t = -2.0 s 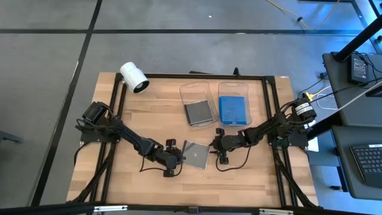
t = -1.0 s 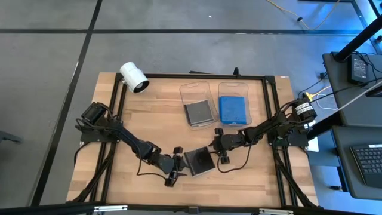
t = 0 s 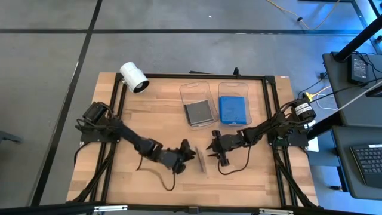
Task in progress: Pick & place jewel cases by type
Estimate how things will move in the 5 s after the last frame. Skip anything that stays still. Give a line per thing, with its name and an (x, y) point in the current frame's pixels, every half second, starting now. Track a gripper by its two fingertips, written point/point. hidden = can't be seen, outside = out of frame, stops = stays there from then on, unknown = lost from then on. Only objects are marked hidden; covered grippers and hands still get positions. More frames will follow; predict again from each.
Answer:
black jewel case: (201, 160) (201, 162) (201, 163) (203, 164) (204, 164) (203, 164) (203, 166) (204, 168) stops
robot's left gripper: (197, 152)/(195, 156) (197, 152)/(196, 156) (198, 155)/(196, 158) (199, 154)/(196, 159) (200, 154)/(197, 159) (199, 156)/(196, 161) (200, 158)/(197, 162) (200, 160)/(197, 164) (199, 162)/(196, 165) (198, 163)/(197, 165) (197, 165)/(195, 166)

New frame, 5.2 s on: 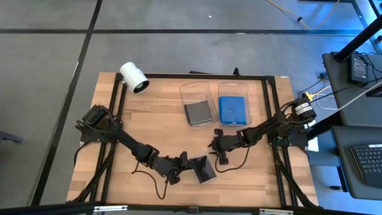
black jewel case: (204, 170) (202, 171) (201, 158) (200, 145) (198, 130) (195, 115) (197, 111) (199, 110) (199, 108) stops
robot's left gripper: (196, 167)/(194, 168) (193, 170)/(192, 171) (193, 170)/(192, 171) (190, 150)/(190, 151) (186, 125)/(186, 126) (188, 115)/(187, 116) (188, 109)/(187, 111) (192, 108)/(191, 110) (192, 109)/(191, 111) (192, 109)/(191, 113) (190, 105)/(188, 111)
robot's right gripper: (209, 154)/(208, 147) (210, 153)/(209, 147) (210, 153)/(209, 147) (221, 149)/(221, 143) (225, 144)/(226, 138) (223, 142)/(224, 136) stops

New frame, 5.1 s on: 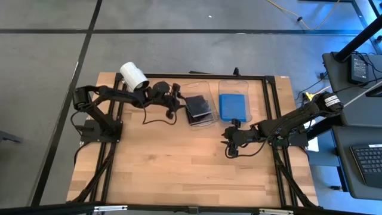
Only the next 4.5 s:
robot's left gripper: (188, 101)/(187, 107) (185, 94)/(185, 101) (163, 114)/(163, 120) (157, 116)/(157, 122) (153, 114)/(153, 120) (153, 114)/(153, 121) (149, 112)/(149, 118) stops
robot's right gripper: (221, 142)/(222, 136) (221, 142)/(222, 136) (230, 147)/(229, 140) (233, 144)/(232, 138) (236, 132)/(237, 126) (241, 129)/(241, 122) stops

